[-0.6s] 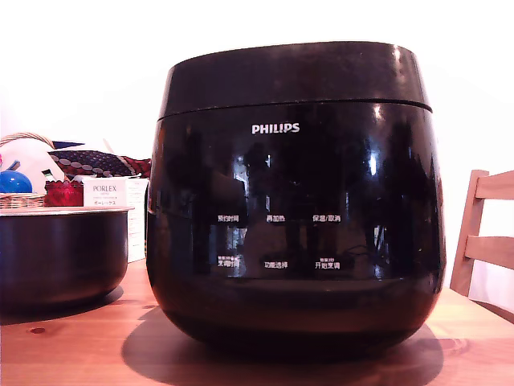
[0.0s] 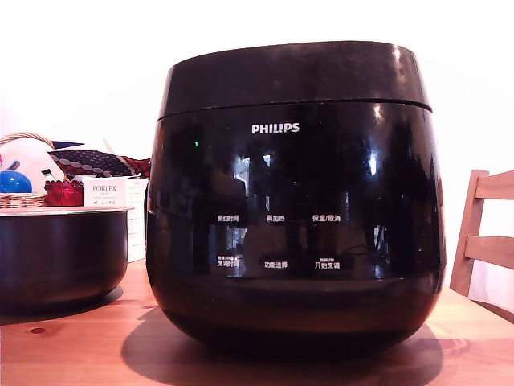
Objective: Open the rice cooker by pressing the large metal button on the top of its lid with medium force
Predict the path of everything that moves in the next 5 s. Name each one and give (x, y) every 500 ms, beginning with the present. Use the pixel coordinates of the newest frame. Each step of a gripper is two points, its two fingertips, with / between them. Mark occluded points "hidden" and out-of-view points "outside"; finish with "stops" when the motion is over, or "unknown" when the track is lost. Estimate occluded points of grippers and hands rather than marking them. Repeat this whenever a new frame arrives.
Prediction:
black rice cooker lid: (295, 76) (295, 76) (295, 76) (295, 76) (295, 76) (295, 76) (295, 76) (295, 76) (295, 76) (294, 60) (296, 49)
black robot gripper: outside outside outside outside outside (303, 58)/(299, 60) (305, 58)/(301, 60) (306, 58)/(302, 60) (306, 58)/(302, 60) (230, 23)/(226, 25) (149, 11)/(146, 13)

